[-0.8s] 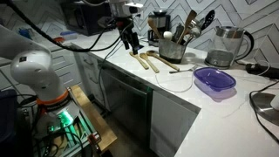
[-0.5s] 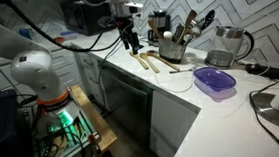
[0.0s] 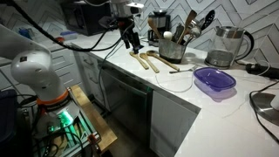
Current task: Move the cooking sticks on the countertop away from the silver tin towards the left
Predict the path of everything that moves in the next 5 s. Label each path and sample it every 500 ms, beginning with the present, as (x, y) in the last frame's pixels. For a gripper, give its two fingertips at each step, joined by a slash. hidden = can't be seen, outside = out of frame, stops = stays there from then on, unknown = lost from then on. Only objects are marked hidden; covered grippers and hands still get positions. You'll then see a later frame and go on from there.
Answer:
long dark wooden spoon: (162, 60) (162, 60) (162, 60) (162, 60) (162, 60) (162, 60) (162, 60) (159, 61) (157, 62) (155, 63) (153, 62)
gripper: (137, 54)/(129, 49) (153, 55)/(143, 50) (163, 57)/(152, 53) (167, 58)/(157, 54) (170, 59)/(160, 55) (172, 62)/(162, 58) (172, 63)/(162, 59) (170, 65)/(162, 60) (165, 68)/(157, 63) (157, 68)/(150, 62) (156, 61)/(148, 56)

